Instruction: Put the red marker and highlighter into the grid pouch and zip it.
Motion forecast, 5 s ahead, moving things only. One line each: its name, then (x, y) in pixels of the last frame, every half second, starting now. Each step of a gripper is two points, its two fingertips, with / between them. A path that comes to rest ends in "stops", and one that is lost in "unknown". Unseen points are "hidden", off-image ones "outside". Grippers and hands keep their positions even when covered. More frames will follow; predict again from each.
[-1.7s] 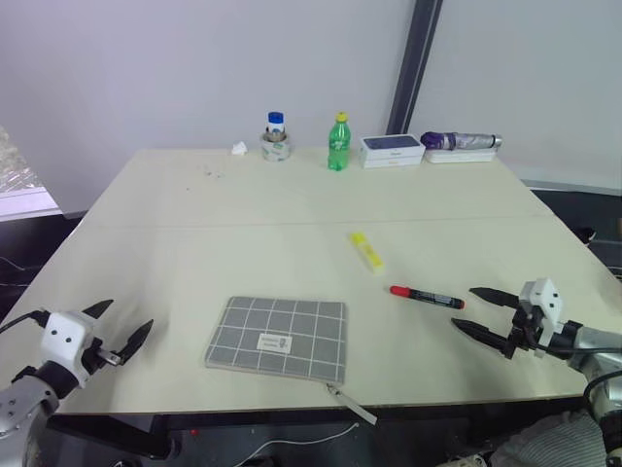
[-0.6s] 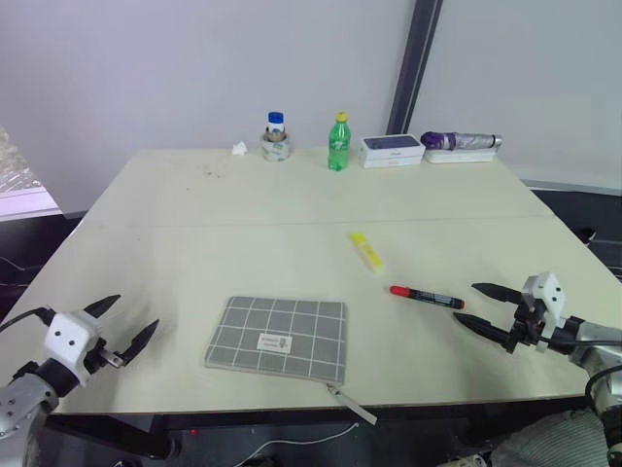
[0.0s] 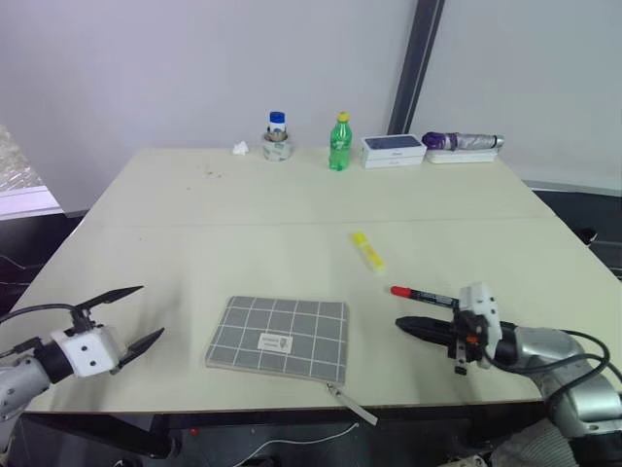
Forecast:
gray grid zipper pouch: (278, 339) (278, 339) (280, 338) (288, 337) (293, 338) (293, 340) (293, 340) (290, 340) (281, 341) (277, 335) (268, 300)
left gripper: (144, 286)/(164, 327) (182, 296)/(190, 336) (216, 304)/(212, 344) (230, 305)/(221, 346) (233, 308)/(226, 349) (230, 311)/(225, 352) (233, 313)/(228, 353) (237, 315)/(230, 355) (247, 329)/(239, 360) (249, 342)/(244, 351) (241, 312)/(240, 317)
right gripper: (397, 319)/(395, 322) (370, 320)/(368, 323) (347, 319)/(346, 322) (344, 309)/(343, 312) (346, 295)/(345, 298) (374, 305)/(373, 307) (373, 327)/(372, 330) (356, 326)/(355, 329) (345, 319)/(344, 321) (344, 309)/(343, 312) (342, 280)/(332, 293)

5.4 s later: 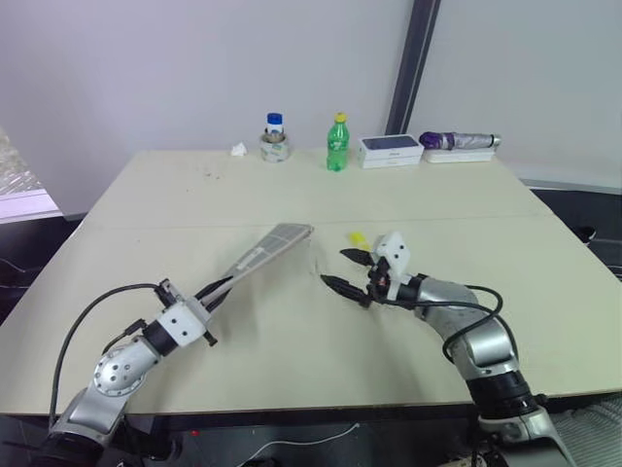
gray grid zipper pouch: (259, 263) (263, 262) (270, 268) (278, 278) (286, 274) (286, 268) (273, 267) (260, 267) (262, 266) (262, 264) (263, 260)
yellow highlighter: (366, 252) hidden hidden (366, 252) (366, 252) (366, 252) (366, 252) (366, 252) (365, 252) (362, 247) (356, 236)
left gripper: (233, 276)/(235, 282) (240, 275)/(241, 281) (248, 280)/(248, 287) (257, 291)/(256, 298) (265, 285)/(264, 292) (267, 281)/(267, 288) (255, 281)/(255, 288) (243, 282)/(244, 289) (245, 280)/(246, 287) (245, 277)/(246, 284) (245, 274)/(247, 281)
right gripper: (339, 251)/(320, 275) (327, 245)/(311, 261) (313, 256)/(308, 262) (297, 280)/(295, 283) (273, 301)/(271, 304) (268, 297)/(267, 321) (331, 274)/(314, 305) (389, 254)/(359, 273) (374, 252)/(354, 262) (372, 251)/(364, 260) (370, 242)/(361, 252)

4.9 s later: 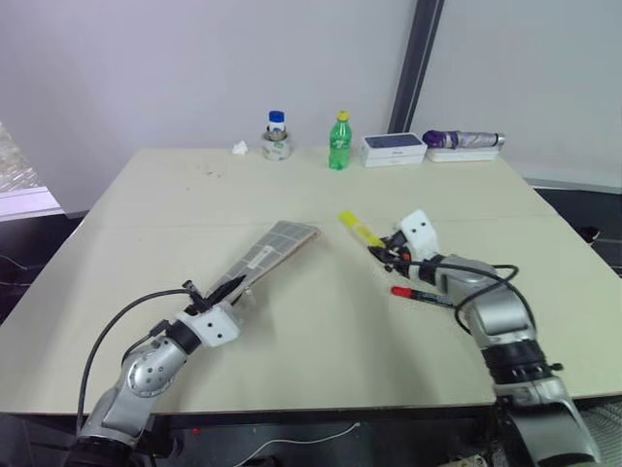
gray grid zipper pouch: (264, 261) (261, 259) (263, 260) (278, 273) (294, 286) (290, 288) (294, 288) (300, 288) (305, 286) (311, 281) (314, 278)
yellow highlighter: (363, 232) (336, 249) (317, 262) hidden hidden hidden hidden hidden hidden hidden hidden
red-capped marker: (427, 297) hidden hidden hidden hidden hidden (427, 297) (420, 300) (387, 314) (366, 311) (371, 303)
left gripper: (246, 274)/(247, 281) (244, 273)/(246, 279) (247, 274)/(249, 279) (264, 284)/(263, 290) (280, 295)/(278, 300) (273, 297)/(271, 302) (274, 301)/(273, 306) (281, 301)/(280, 306) (286, 297)/(284, 302) (291, 290)/(289, 295) (293, 286)/(291, 291)
right gripper: (377, 238)/(367, 247) (352, 254)/(342, 265) (332, 267)/(324, 280) (318, 277)/(313, 288) (303, 287)/(301, 297) (320, 259)/(313, 300) (416, 233)/(387, 265) (433, 279)/(411, 305) (391, 301)/(380, 319) (364, 305)/(360, 317) (370, 296)/(366, 309)

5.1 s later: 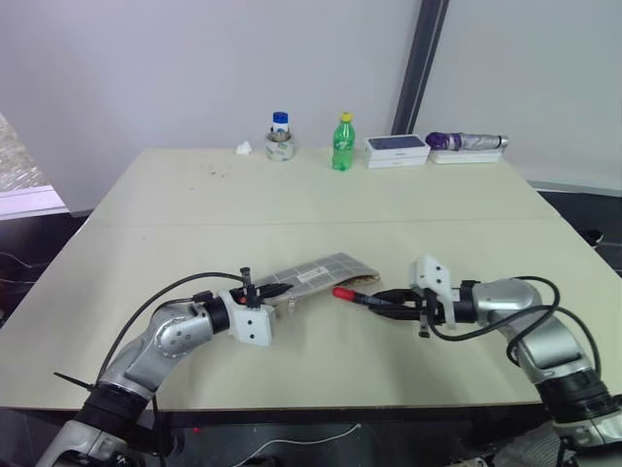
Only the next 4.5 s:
gray grid zipper pouch: (314, 277) (310, 279) (302, 289) (303, 291) (307, 290) (318, 287) (318, 282) (318, 282) (303, 283) (291, 284)
red-capped marker: (372, 302) (368, 290) (335, 297) (325, 302) hidden hidden hidden hidden hidden hidden
left gripper: (294, 285)/(292, 290) (291, 288)/(289, 293) (289, 298)/(287, 303) (288, 300)/(287, 305) (287, 301)/(285, 306) (300, 300)/(298, 305) (301, 291)/(299, 296) (299, 291)/(297, 296) (277, 284)/(280, 306) (255, 268)/(266, 315)
right gripper: (371, 295)/(367, 307) (362, 284)/(358, 294) (315, 289)/(313, 298) (321, 286)/(318, 306) (342, 279)/(339, 324) (335, 331)/(324, 363) (302, 313)/(289, 336) (313, 313)/(311, 317) (383, 281)/(376, 293) (394, 273)/(376, 299)

